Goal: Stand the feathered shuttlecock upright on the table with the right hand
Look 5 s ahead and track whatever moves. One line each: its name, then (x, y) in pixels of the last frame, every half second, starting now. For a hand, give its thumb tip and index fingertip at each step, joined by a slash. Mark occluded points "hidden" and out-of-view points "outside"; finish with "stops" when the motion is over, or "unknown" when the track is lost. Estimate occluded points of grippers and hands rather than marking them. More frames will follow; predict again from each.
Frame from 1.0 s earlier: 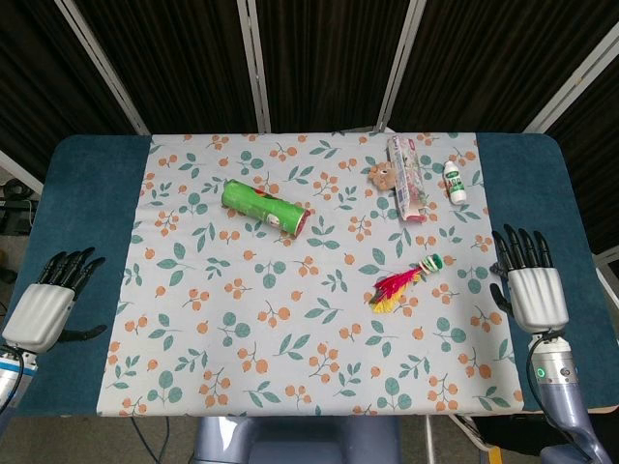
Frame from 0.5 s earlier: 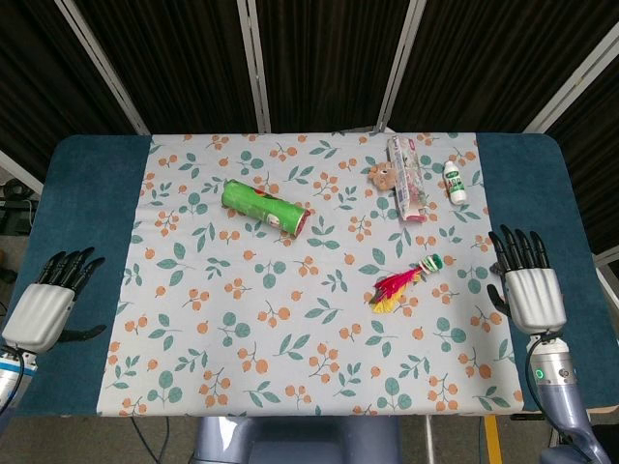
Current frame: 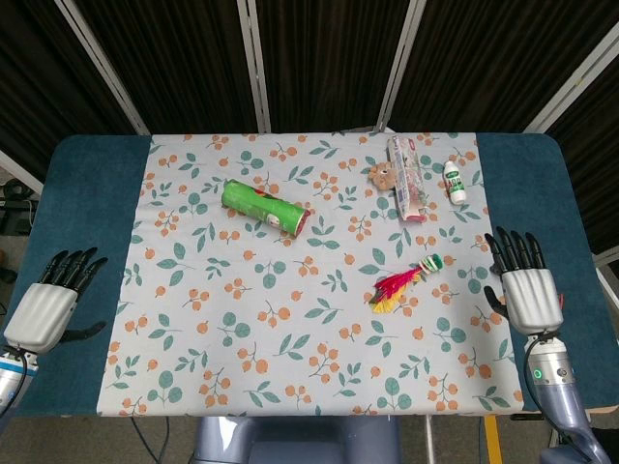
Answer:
feathered shuttlecock: (403, 284) (403, 284) (403, 284) (403, 284) (403, 284) (403, 284) (403, 284) (403, 284) (402, 285) (391, 287) (384, 268)
right robot hand: (486, 286)/(486, 234) (439, 303)/(426, 265) (411, 311)/(401, 284) (396, 310)/(389, 287) (392, 304)/(386, 284) (389, 300)/(385, 283) (388, 299)/(385, 285) (386, 297)/(385, 287) (384, 298)/(383, 288) (382, 284)/(381, 276) (402, 261)/(403, 251)

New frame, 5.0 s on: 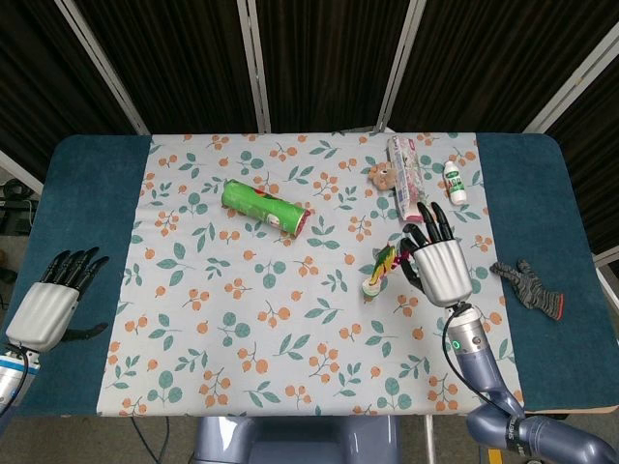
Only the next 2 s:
feathered shuttlecock: (384, 268) (399, 259) (404, 256) (413, 260) (413, 259)
right robot hand: (402, 261)/(403, 251) (411, 255)/(412, 247) (419, 253)/(420, 244) (423, 257)/(423, 246) (426, 258)/(419, 243)

